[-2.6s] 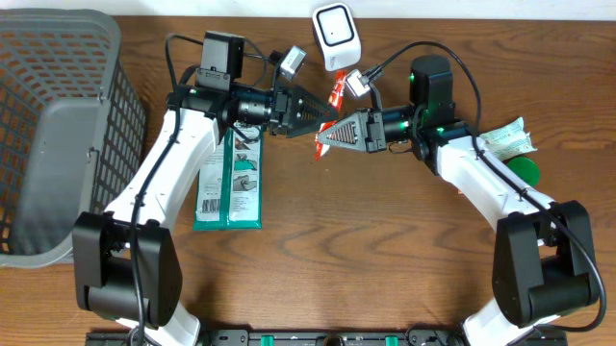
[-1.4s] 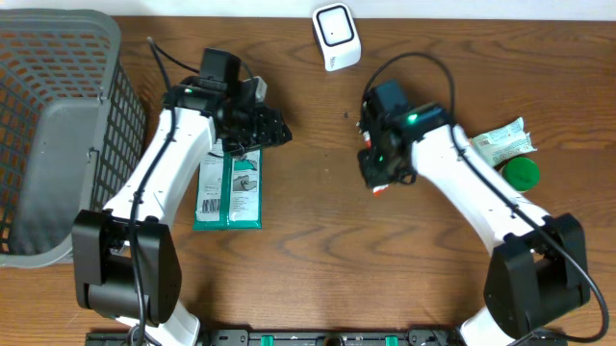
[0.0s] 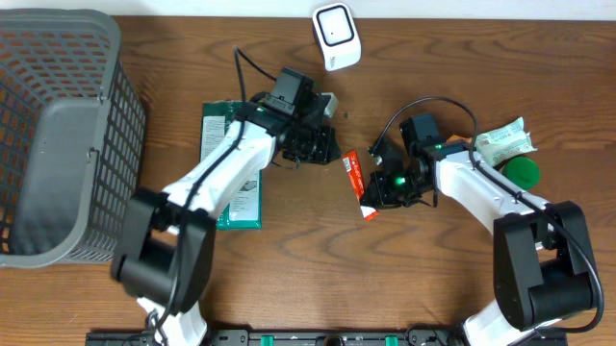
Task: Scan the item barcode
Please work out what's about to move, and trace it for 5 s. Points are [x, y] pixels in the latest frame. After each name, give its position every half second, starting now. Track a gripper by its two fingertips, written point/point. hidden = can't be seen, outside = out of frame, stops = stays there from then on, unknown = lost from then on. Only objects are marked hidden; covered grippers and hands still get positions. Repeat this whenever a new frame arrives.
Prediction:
red stick sachet: [359, 185] [356, 187] [353, 190] [355, 187] [356, 188] [360, 190] [363, 192] [365, 191] [356, 181] [338, 154] [325, 130]
robot's left gripper: [336, 154]/[340, 154] [345, 169]/[348, 169] [343, 167]/[347, 167] [341, 168]/[345, 168] [329, 186]/[333, 186] [329, 186]/[334, 187] [312, 161]/[323, 162] [300, 167]/[321, 168] [286, 175]/[315, 175] [305, 165]/[325, 160] [314, 143]/[327, 140]
robot's right gripper: [361, 202]/[361, 202] [363, 205]/[363, 205] [370, 206]/[370, 206] [370, 209]/[370, 209] [361, 189]/[364, 189] [376, 196]/[377, 196] [373, 178]/[390, 175] [382, 197]/[397, 191] [374, 201]/[374, 201] [348, 155]/[348, 155] [329, 146]/[329, 146]

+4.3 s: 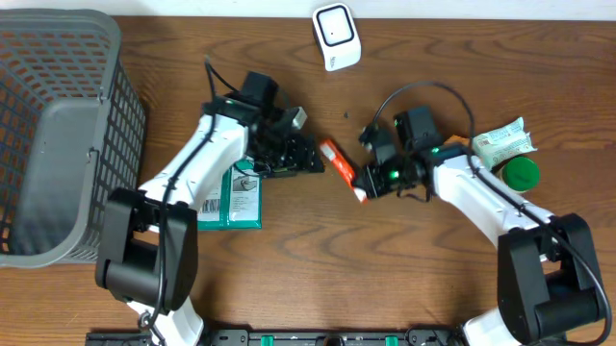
red stick sachet: [344, 170] [330, 131] [317, 129] [314, 127] [315, 119] [317, 122] [315, 124] [308, 126] [264, 93] [249, 52] [275, 96]
robot's left gripper: [298, 173]/[323, 169] [310, 152]/[327, 148] [318, 133]/[327, 132] [315, 131]/[328, 129] [318, 125]/[320, 125] [322, 127]/[323, 127] [319, 131]/[326, 129] [319, 130]/[320, 129] [271, 115]/[272, 115] [246, 49]/[248, 49] [270, 52]/[271, 53]
robot's right gripper: [353, 181]/[353, 181] [336, 145]/[336, 145] [322, 144]/[322, 144] [319, 141]/[319, 141] [314, 134]/[316, 134] [314, 146]/[320, 148] [311, 144]/[311, 144] [305, 142]/[318, 143] [356, 160]/[375, 164] [367, 185]/[406, 192] [368, 185]/[407, 191]

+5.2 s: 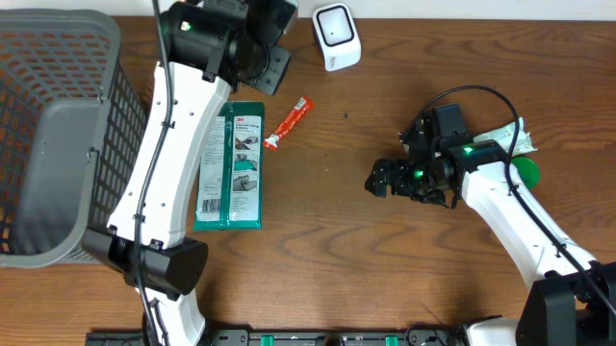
red stick sachet: [288, 123] [289, 124] [290, 124] [288, 122] [286, 120] [286, 120] [286, 120] [286, 121] hidden [294, 125] [310, 115]
robot's left gripper: [262, 62]/[270, 66] [269, 120]/[288, 129] [284, 139]/[299, 147] [289, 137]/[298, 142] [285, 130]/[298, 137] [287, 117]/[299, 124] [277, 127]/[288, 133] [264, 123]/[283, 133] [271, 140]/[274, 141] [282, 142]/[283, 143] [308, 114]/[310, 114]
robot's right gripper: [368, 185]/[407, 191] [368, 185]/[407, 191] [368, 185]/[407, 191] [368, 185]/[407, 191] [368, 185]/[407, 191] [368, 185]/[407, 191] [368, 185]/[407, 191] [368, 185]/[407, 191] [368, 185]/[407, 191] [367, 184]/[407, 191] [348, 165]/[366, 167]

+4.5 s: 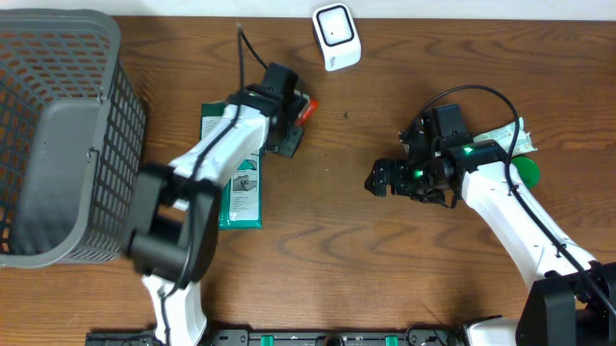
red stick sachet: [294, 125] [310, 115] [326, 106] [343, 96] [343, 98] [349, 106] [382, 125] [431, 96] [403, 117] [364, 141] [342, 165]
robot's left gripper: [282, 142]/[283, 143] [308, 114]/[310, 114] [327, 123]/[329, 123] [330, 124]/[332, 124] [331, 121]/[333, 121] [325, 116]/[337, 117] [275, 112]/[295, 110] [224, 132]/[249, 126] [216, 136]/[249, 128] stops
robot's right gripper: [367, 184]/[407, 191] [348, 165]/[366, 167] [333, 121]/[338, 121] [335, 104]/[339, 106] [327, 107]/[330, 109] [330, 111]/[330, 111] [374, 143]/[374, 143] [423, 108]/[423, 108] [413, 146]/[413, 146] [360, 164]/[360, 164] [340, 183]/[372, 157]

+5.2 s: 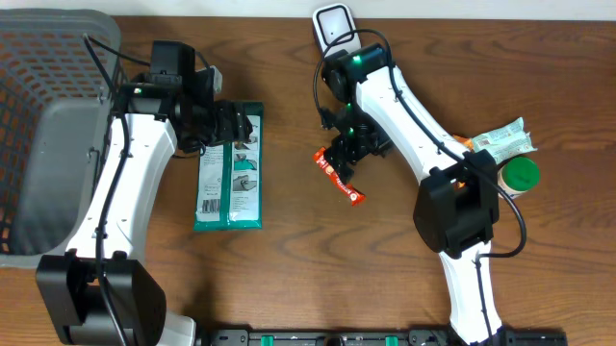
red stick sachet: [339, 176] [339, 176] [338, 156] [345, 119] [368, 33] [350, 30] [354, 34] [402, 33] [483, 89] [511, 129] [510, 137]
robot's right gripper: [345, 182]/[380, 158] [351, 192]/[363, 186] [346, 196]/[354, 190] [350, 119]/[350, 119] [367, 56]/[367, 56] [351, 53]/[351, 53] [357, 57]/[357, 57] [396, 68]/[396, 68] [516, 94]/[517, 94] [495, 145]/[520, 152] [460, 104]/[494, 121]

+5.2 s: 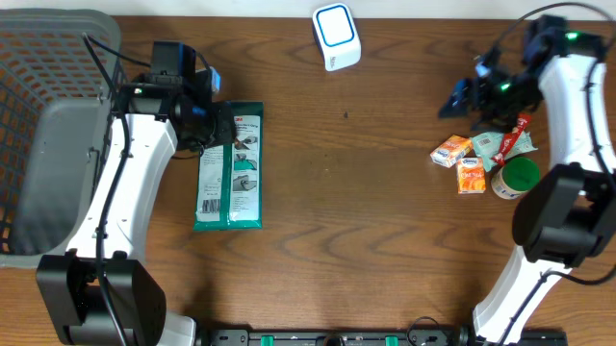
green and white 3M packet: [229, 165] [229, 165] [241, 166] [281, 178] [293, 182] [321, 152] [361, 117] [349, 79] [337, 42] [326, 19] [330, 21]
robot's left gripper: [219, 136]/[231, 133] [196, 149]/[197, 148] [212, 166]/[214, 166] [261, 177]/[265, 176] [271, 180]/[276, 179] [265, 175]/[268, 174] [209, 122]/[222, 120] [176, 126]/[219, 115] stops
robot's right gripper: [437, 118]/[465, 129] [375, 160]/[398, 164] [337, 175]/[359, 174] [307, 170]/[329, 172] [282, 191]/[295, 191] [306, 183]/[306, 183] [352, 138]/[352, 138] [386, 109]/[387, 108] [345, 57]/[346, 57] [323, 18]/[323, 17] [334, 4]/[334, 4]

